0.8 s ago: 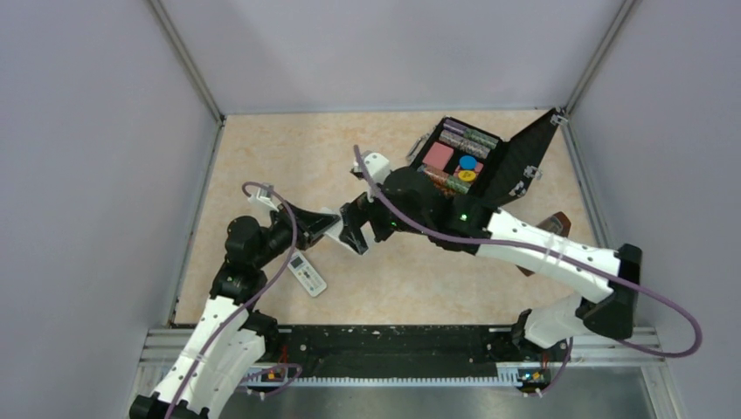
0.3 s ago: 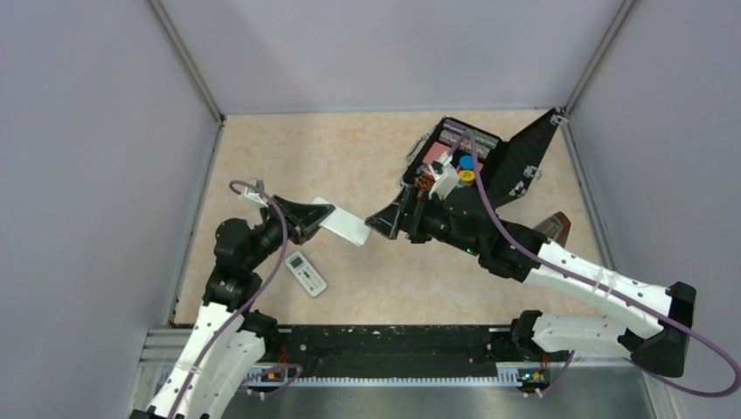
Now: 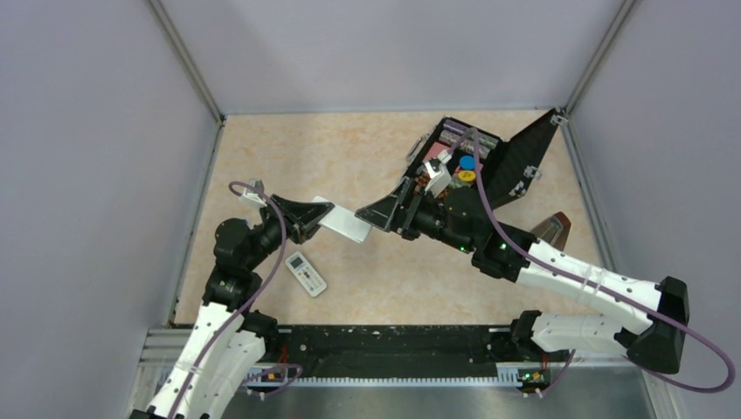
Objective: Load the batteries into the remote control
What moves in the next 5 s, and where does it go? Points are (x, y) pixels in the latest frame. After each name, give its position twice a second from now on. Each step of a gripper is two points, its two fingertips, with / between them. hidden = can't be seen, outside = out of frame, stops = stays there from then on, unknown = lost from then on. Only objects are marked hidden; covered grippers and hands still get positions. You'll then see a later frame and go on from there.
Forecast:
white remote control with grey keypad: (342, 220) (338, 215) (336, 211) (333, 208) (329, 204) (327, 198) (334, 205) (343, 218) (345, 227) (353, 226) hidden
robot's left gripper: (332, 207)/(332, 203) (330, 201)/(328, 197) (328, 199)/(327, 195) (328, 200)/(327, 196) (322, 191)/(320, 187) (321, 187)/(320, 183) (335, 193)/(335, 190) (343, 198)/(343, 197) (348, 210)/(348, 210) (340, 208)/(350, 202) (264, 233)/(291, 213)
robot's right gripper: (357, 211)/(375, 218) (353, 220)/(362, 224) (356, 219)/(359, 221) (355, 221)/(358, 224) (346, 212)/(349, 214) (343, 208)/(346, 211) (344, 218)/(359, 225) (368, 236)/(386, 222) (354, 255)/(361, 242) (358, 249)/(360, 247) (380, 247)/(383, 245)

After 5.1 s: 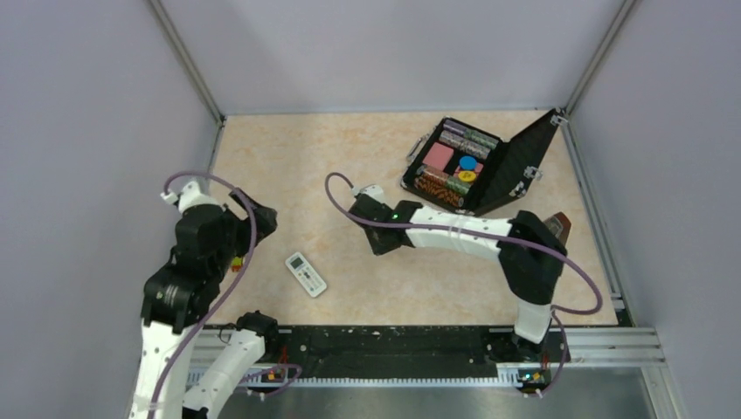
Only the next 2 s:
robot's left gripper: (245, 232)/(273, 210) (214, 241)/(247, 219) (234, 243)/(265, 223) (232, 250)/(265, 234) (210, 276)/(244, 264)
robot's right gripper: (380, 246)/(383, 245) (389, 240)/(392, 238) (376, 253)/(393, 241) (397, 244)/(433, 233) (522, 211)/(550, 210)

